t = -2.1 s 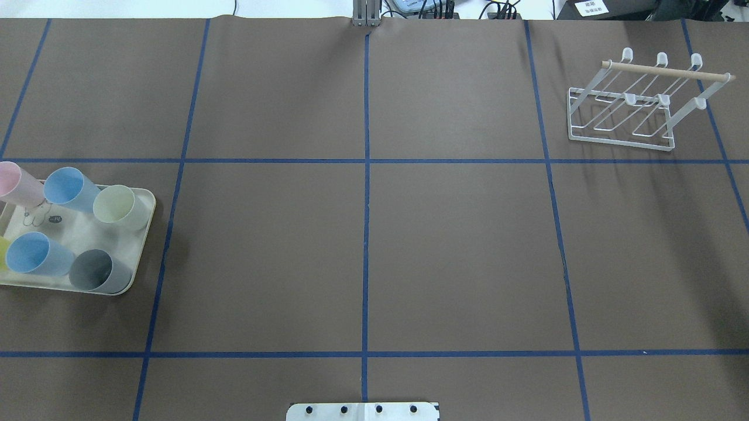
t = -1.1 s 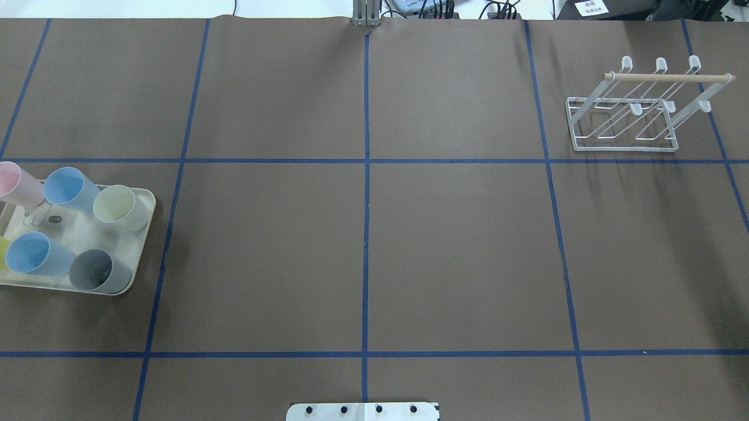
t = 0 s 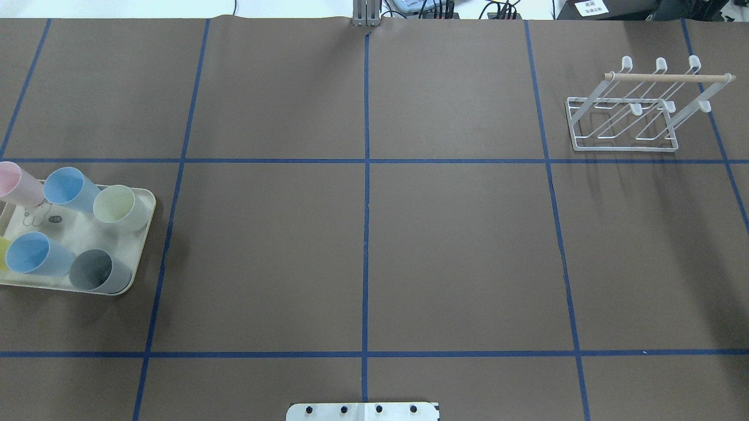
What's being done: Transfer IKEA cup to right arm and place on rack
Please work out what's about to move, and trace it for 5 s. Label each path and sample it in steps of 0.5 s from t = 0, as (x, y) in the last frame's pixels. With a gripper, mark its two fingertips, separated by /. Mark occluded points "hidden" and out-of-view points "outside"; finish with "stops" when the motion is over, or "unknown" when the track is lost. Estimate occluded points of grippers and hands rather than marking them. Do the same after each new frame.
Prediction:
yellow cup: (2, 253) (2, 253) (2, 253) (2, 253) (2, 253) (2, 253) (2, 254) (1, 250) (0, 223) (2, 189) (80, 168)
robot's left gripper: outside outside outside outside outside outside outside outside outside outside (10, 146)/(11, 146)
robot's right gripper: outside outside outside outside outside outside outside outside outside outside (697, 166)/(732, 171)

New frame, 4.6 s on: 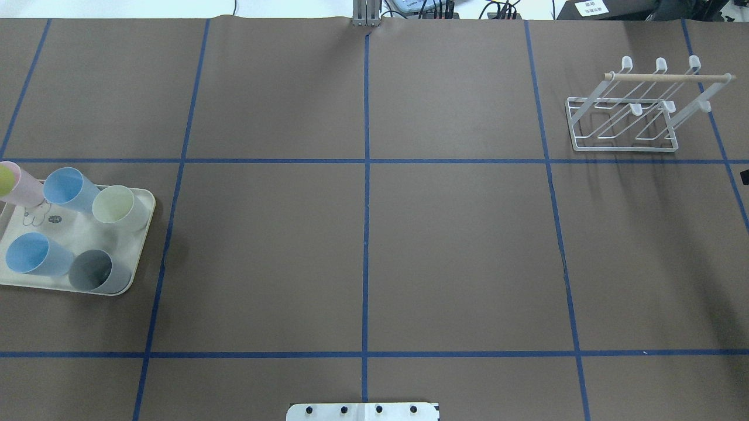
yellow cup: (2, 180) (105, 164) (207, 148) (282, 130) (327, 110) (339, 100) (342, 98) (349, 107) (354, 114) (354, 121) (354, 124)
robot's left gripper: outside (44, 141)/(45, 141) (180, 149)/(181, 148) (276, 151)/(276, 151) (312, 132)/(312, 130) (318, 125)/(319, 124) (321, 125)/(321, 123) (329, 140)/(328, 138) (333, 147)/(333, 145) (332, 157)/(331, 155) (333, 159)/(333, 157)
robot's right gripper: (743, 180)/outside (681, 159)/(714, 168) (627, 141)/(658, 156) (572, 102)/(602, 128) (493, 99)/(518, 134) (450, 108)/(469, 141) (426, 103)/(439, 139) (394, 105)/(405, 142) (378, 103)/(390, 141) (374, 96)/(386, 135) (373, 97)/(385, 136)

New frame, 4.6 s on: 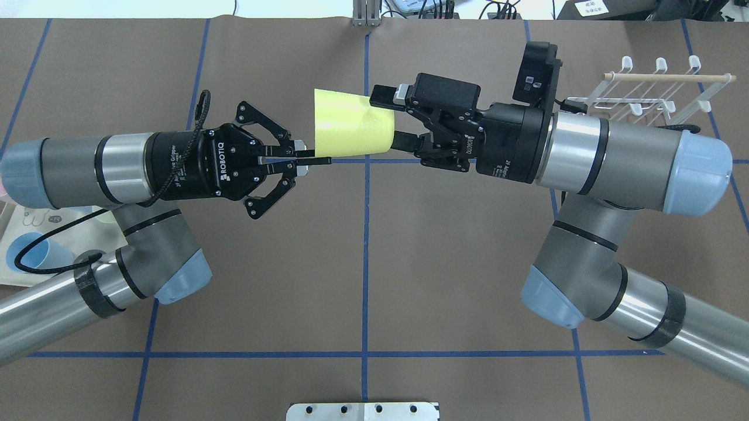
yellow cup: (353, 123) (354, 124) (355, 126) (353, 127) (351, 127) (365, 127) (409, 131) (455, 135) (472, 136) (481, 133) (516, 103)
robot's left gripper: (332, 157)/(331, 155) (333, 159)/(333, 157) (334, 161)/(334, 159) (335, 163)/(335, 159) (334, 176)/(331, 146) (292, 192)/(282, 123) (227, 158)/(228, 107) (125, 103)/(142, 68) (13, 102)/(50, 97) outside/(0, 137) outside/(1, 149)
robot's right gripper: (374, 96)/(385, 135) (372, 97)/(384, 136) (371, 99)/(382, 138) (367, 105)/(377, 138) (364, 107)/(374, 135) (379, 107)/(386, 134) (429, 109)/(434, 131) (473, 119)/(478, 138) (483, 122)/(488, 141) (491, 121)/(496, 139) (519, 92)/(532, 107)

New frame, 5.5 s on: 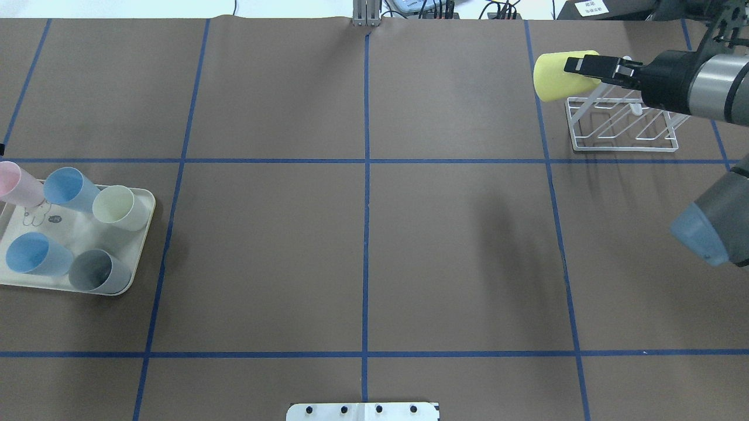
yellow cup: (566, 76) (627, 82) (650, 98) (658, 108) (655, 111) (635, 118) (626, 123) stops
robot's left gripper: outside/(1, 150) outside/(3, 150) outside/(3, 150) outside/(3, 151) outside/(3, 151) outside/(4, 153) outside outside outside outside (3, 184)/(4, 184)
robot's right gripper: (567, 65)/(591, 72) (627, 71)/(656, 69) (649, 96)/(679, 89) (652, 99)/(682, 90) (646, 103)/(675, 94) (642, 108)/(672, 99) (638, 106)/(671, 96) (633, 104)/(667, 94) (627, 104)/(662, 99) (612, 111)/(646, 109) (600, 112)/(635, 112)

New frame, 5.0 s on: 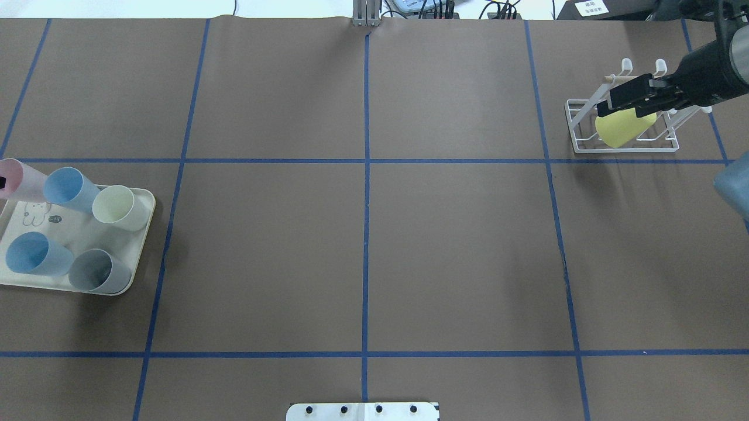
pink cup: (20, 181) (13, 149) (36, 118) (171, 117) (275, 137) (376, 159) (387, 167) (395, 175) (400, 180) (401, 181) (406, 173)
robot's left gripper: (1, 182)/(2, 182) outside (15, 129)/(16, 128) (148, 133)/(148, 132) (310, 170)/(310, 169) (360, 187)/(360, 186) (371, 191)/(371, 189) (379, 206)/(379, 204) (381, 208)/(381, 207) stops
robot's right gripper: (599, 112)/(634, 112) (563, 125)/(600, 128) (529, 132)/(563, 144) (517, 132)/(541, 155) (502, 137)/(515, 169) (481, 147)/(479, 185) (458, 136)/(448, 182) (443, 141)/(432, 189) (429, 149)/(420, 197) (422, 149)/(412, 196) (414, 155)/(407, 190)

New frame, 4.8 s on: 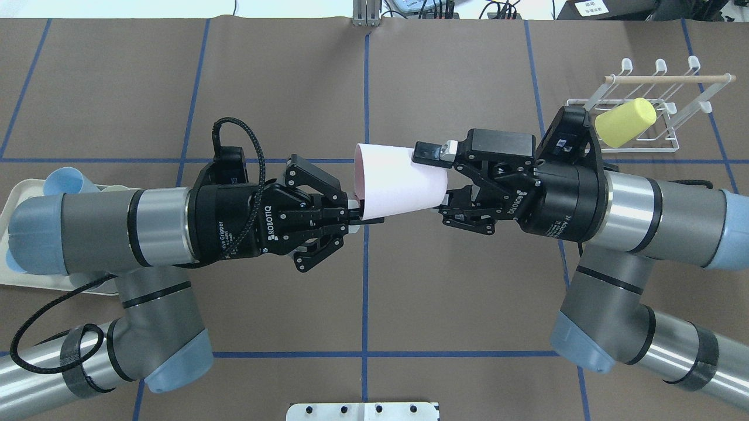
pink cup: (400, 181) (411, 165) (450, 142) (546, 105) (642, 68) (723, 72) (728, 93) (710, 96) (696, 97) (690, 100) (684, 103)
robot's left gripper: (383, 212)/(383, 208) (372, 229)/(373, 185) (298, 194)/(294, 133) (233, 171)/(238, 126) (181, 147)/(198, 109) (142, 139)/(163, 111) (117, 136)/(141, 115) stops
robot's right gripper: (416, 153)/(409, 192) (415, 152)/(409, 187) (457, 129)/(451, 158) (537, 97)/(543, 114) (635, 54)/(654, 63) (729, 61)/outside (736, 86)/outside (704, 89)/(734, 81) (685, 93)/(714, 85) (678, 99)/(706, 90) (675, 97)/(703, 89)

